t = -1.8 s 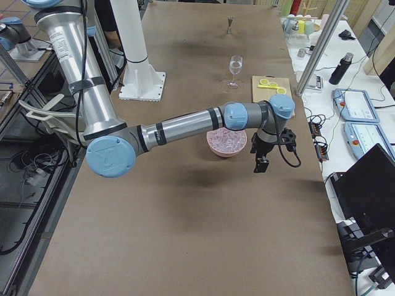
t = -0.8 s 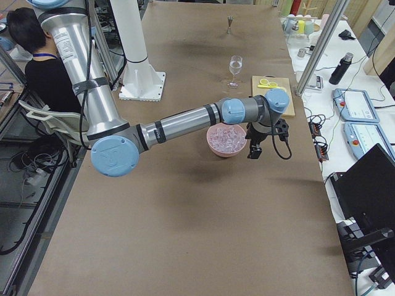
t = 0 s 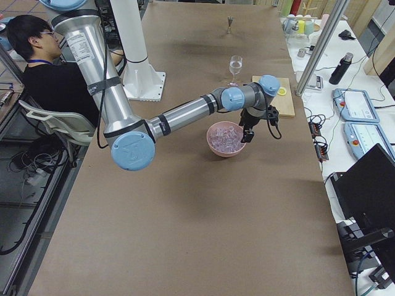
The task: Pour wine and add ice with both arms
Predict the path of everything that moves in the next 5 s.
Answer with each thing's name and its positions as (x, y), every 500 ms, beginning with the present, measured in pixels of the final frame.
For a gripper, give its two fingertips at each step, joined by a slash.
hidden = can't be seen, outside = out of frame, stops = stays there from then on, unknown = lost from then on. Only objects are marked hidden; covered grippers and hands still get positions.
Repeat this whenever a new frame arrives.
robot's left gripper: (222, 0)/(222, 5) outside/(223, 3) outside/(225, 1) outside outside (222, 2)/(223, 6) (222, 6)/(224, 11) (224, 11)/(226, 15) (225, 15)/(227, 20) (226, 19)/(228, 25) (226, 22)/(228, 28)
robot's right gripper: (238, 127)/(240, 142) (230, 132)/(231, 146) (226, 135)/(227, 148) (227, 137)/(228, 147) (231, 139)/(232, 148) (233, 140)/(234, 147) (234, 142)/(234, 143) (236, 138)/(236, 138) (235, 137)/(236, 142) (231, 137)/(232, 148) (228, 140)/(229, 149)

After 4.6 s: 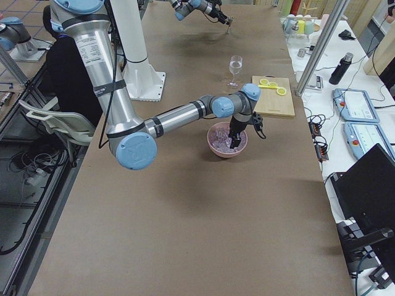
robot's left gripper: (226, 20)/(228, 25) (226, 22)/(228, 28) (226, 25)/(228, 30) (227, 24)/(229, 30) (228, 25)/(230, 30) (229, 27)/(231, 31) (230, 26)/(231, 30) (231, 27)/(232, 30) (232, 27)/(233, 29) (233, 26)/(233, 27) (234, 24)/(235, 26)
robot's right gripper: (230, 138)/(232, 149) (228, 140)/(229, 149) (227, 143)/(228, 147) (228, 142)/(228, 142) (229, 139)/(229, 141) (229, 137)/(230, 145) (231, 138)/(233, 147) stops

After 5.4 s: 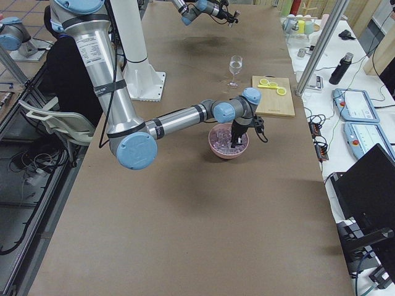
steel jigger: (235, 18) (239, 14) (245, 14) (249, 15) (247, 21) (244, 28) (238, 33) (236, 36) (236, 38) (236, 40) (236, 43)
clear ice cube: (232, 147) (234, 139) (237, 131) (239, 122) (242, 113) (244, 104) stops
robot's left gripper: (237, 21)/(237, 23) (240, 17)/(241, 18) (248, 16)/(248, 18) (254, 21)/(254, 23) (251, 30)/(251, 32) (243, 35)/(243, 38) (240, 38)/(240, 41) (239, 40)/(239, 43) (239, 42)/(239, 45) (238, 44)/(238, 47) (237, 47)/(236, 50)
robot's right gripper: (232, 143)/(233, 147) (235, 137)/(235, 141) (238, 130)/(239, 133) (243, 117)/(244, 120) (246, 105)/(247, 108) stops

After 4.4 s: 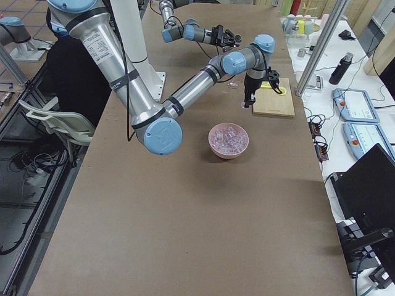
steel jigger: (236, 40) (236, 43) (235, 46) stops

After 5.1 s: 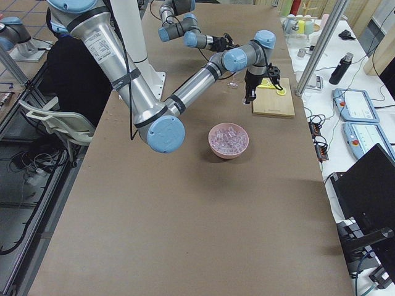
steel jigger: (236, 47) (236, 47) (237, 36) (241, 26) (245, 15) (249, 5) (245, 3) (240, 6) (236, 8) (233, 12) (229, 15)
clear ice cube: (245, 101) (245, 101) (245, 100) (245, 89) (244, 76) (244, 63) (240, 58) (238, 58) (237, 59) (236, 63) (235, 67)
robot's left gripper: (235, 47)/(235, 50) (236, 47)/(235, 50) (237, 39)/(236, 42) (244, 26)/(243, 29) (252, 11)/(252, 13) (251, 3)/(251, 5) (244, 7)/(244, 8) (239, 8)/(239, 9) (236, 11)/(236, 12) (232, 18)/(233, 20) (231, 19)/(231, 20)
robot's right gripper: (247, 101)/(247, 104) (247, 100)/(247, 104) (247, 100)/(247, 103) (249, 88)/(249, 91) (249, 73)/(249, 76) (246, 59)/(245, 62) (242, 55)/(241, 58) (240, 57)/(239, 60) (239, 56)/(239, 59) (242, 52)/(239, 62) (254, 65)/(253, 77)

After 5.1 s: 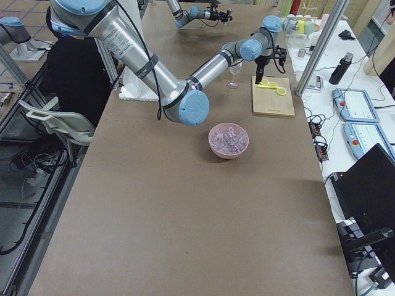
robot's right gripper: (257, 71)/(257, 83) (268, 106)/(270, 120) (267, 138)/(268, 155) (263, 154)/(264, 172) (265, 156)/(265, 174) (268, 156)/(270, 175) (269, 156)/(271, 176) (269, 156)/(271, 176) (269, 156)/(271, 176) (270, 156)/(271, 176) (270, 153)/(271, 173)

